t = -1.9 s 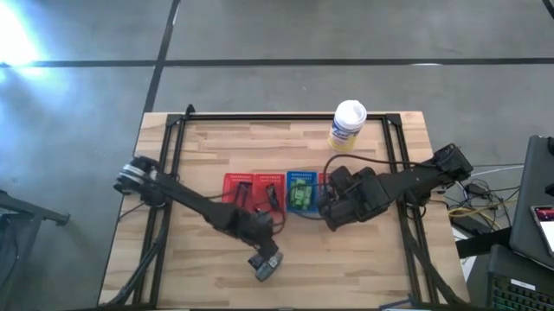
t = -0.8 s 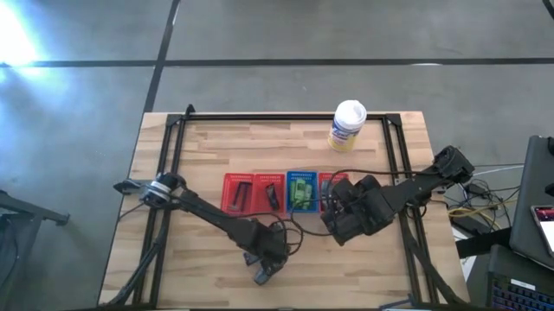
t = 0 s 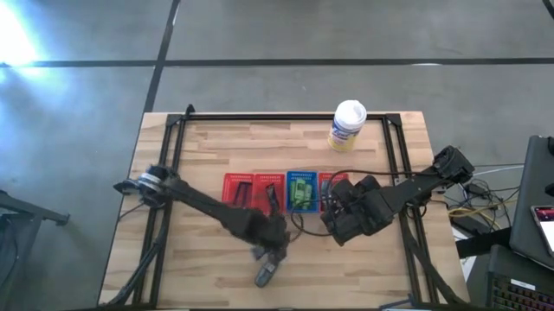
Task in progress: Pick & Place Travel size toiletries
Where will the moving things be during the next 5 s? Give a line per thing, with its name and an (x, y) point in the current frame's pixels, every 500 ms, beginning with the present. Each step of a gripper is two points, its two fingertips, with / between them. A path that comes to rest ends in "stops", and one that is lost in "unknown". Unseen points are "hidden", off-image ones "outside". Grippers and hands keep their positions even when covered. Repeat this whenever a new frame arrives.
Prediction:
small dark toiletry tube: (262, 249) (287, 220) (287, 220) (287, 220) hidden hidden hidden hidden hidden hidden hidden
robot's left gripper: (274, 234)/(276, 239) (275, 191)/(275, 191) (291, 229)/(294, 238) (297, 223)/(299, 234) (294, 214)/(296, 225) (292, 214)/(294, 224) (292, 227)/(293, 237) (296, 233)/(297, 245) stops
robot's right gripper: (333, 203)/(347, 191) (336, 201)/(349, 191) (337, 205)/(352, 192) (338, 207)/(354, 193) (338, 207)/(355, 193) (339, 206)/(354, 194) (340, 205)/(354, 194) (339, 206)/(355, 193) (341, 208)/(359, 194) stops

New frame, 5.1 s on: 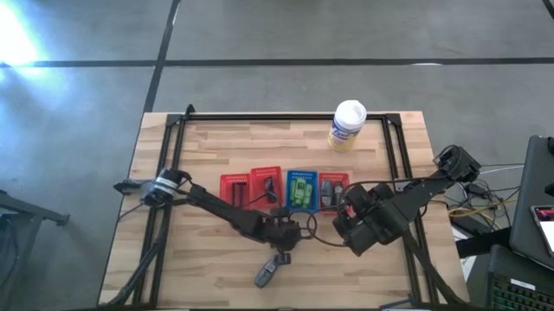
robot's left gripper: (295, 235)/(296, 242) (275, 186)/(281, 190) (266, 176)/(272, 177) (261, 175)/(270, 176) (277, 182)/(284, 188) (278, 182)/(286, 189) (278, 189)/(285, 196) (278, 202)/(285, 209) (264, 244)/(268, 253) (258, 247)/(264, 255) (263, 242)/(272, 248)
robot's right gripper: (343, 210)/(360, 197) (345, 206)/(363, 193) (347, 202)/(364, 192) (346, 203)/(365, 191) (345, 205)/(362, 193) (345, 206)/(362, 192) (345, 206)/(361, 193) (351, 201)/(367, 188) (353, 200)/(369, 188) (346, 206)/(361, 195) (345, 207)/(359, 192)

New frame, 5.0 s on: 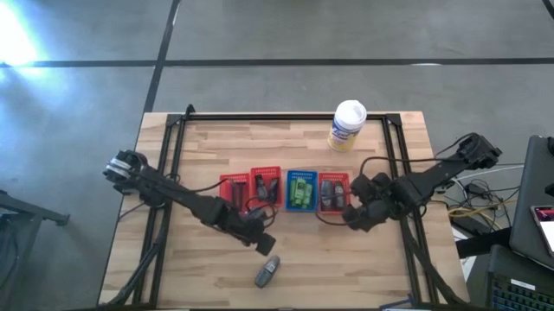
gray body wash bottle: (267, 271) (267, 271) (267, 271) (267, 271) (267, 271) (267, 271) (267, 271) (300, 252) (327, 233) (338, 222) (348, 211)
robot's left gripper: (263, 242)/(272, 248) (272, 251)/(273, 264) (273, 261)/(279, 272) (270, 259)/(282, 271) (266, 263)/(279, 274) (260, 269)/(272, 281) (261, 269)/(271, 279) (286, 248)/(294, 257) (337, 215)/(342, 225) (344, 215)/(347, 225) (349, 211)/(351, 221)
robot's right gripper: (345, 207)/(359, 192) (350, 208)/(360, 192) (351, 208)/(362, 190) (353, 207)/(363, 189) (356, 205)/(366, 187) (356, 204)/(366, 186) (356, 204)/(366, 186) (360, 209)/(371, 191) (362, 218)/(368, 206) (354, 216)/(358, 201) (354, 220)/(354, 202)

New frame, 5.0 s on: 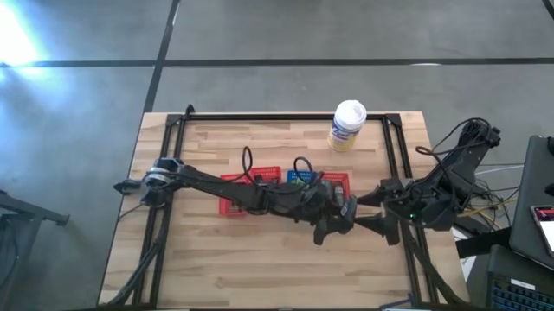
gray body wash bottle: (348, 211) (349, 210) (350, 209) (350, 209) (349, 209) (352, 203) (355, 188) (341, 195) (334, 194) stops
robot's left gripper: (349, 211)/(351, 221) (350, 210)/(352, 220) (352, 208)/(353, 219) (352, 210)/(353, 221) (352, 209)/(353, 222) (336, 226)/(340, 239) (313, 227)/(318, 240) (302, 224)/(309, 237) (298, 222)/(305, 236) (295, 220)/(302, 234) (296, 216)/(303, 230)
robot's right gripper: (354, 220)/(354, 202) (348, 222)/(348, 205) (346, 221)/(346, 206) (342, 219)/(342, 206) (342, 216)/(342, 207) (343, 206)/(347, 198) (346, 190)/(351, 178) (346, 199)/(339, 191) (352, 204)/(343, 199) (345, 199)/(336, 194) (347, 198)/(337, 193)

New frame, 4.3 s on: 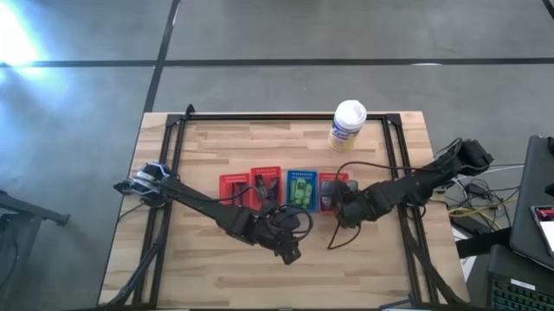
robot's left gripper: (295, 222)/(301, 236) (296, 218)/(302, 232) (297, 215)/(304, 229) (299, 212)/(305, 225) (300, 205)/(306, 219) (291, 179)/(296, 191) (258, 152)/(263, 159) (229, 153)/(233, 158) (222, 167)/(226, 172) (221, 167)/(224, 172) (215, 159)/(215, 163)
robot's right gripper: (349, 201)/(340, 195) (346, 198)/(337, 193) (346, 198)/(335, 194) (344, 198)/(331, 191) (355, 201)/(348, 183) (367, 202)/(364, 180) (359, 206)/(352, 193) (353, 194)/(351, 181) (353, 195)/(350, 183) (355, 191)/(351, 178) (353, 166)/(355, 158)

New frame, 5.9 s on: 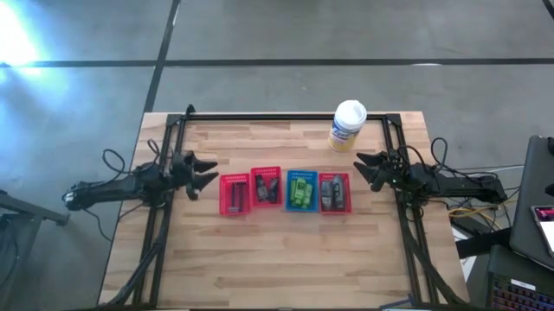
robot's left gripper: (217, 165)/(218, 173) (219, 186)/(216, 198) (219, 181)/(217, 194) stops
robot's right gripper: (353, 163)/(356, 155) (353, 163)/(356, 155) (353, 163)/(356, 155) (353, 163)/(356, 155) (354, 165)/(355, 156) (353, 182)/(352, 166) (350, 188)/(349, 173) stops

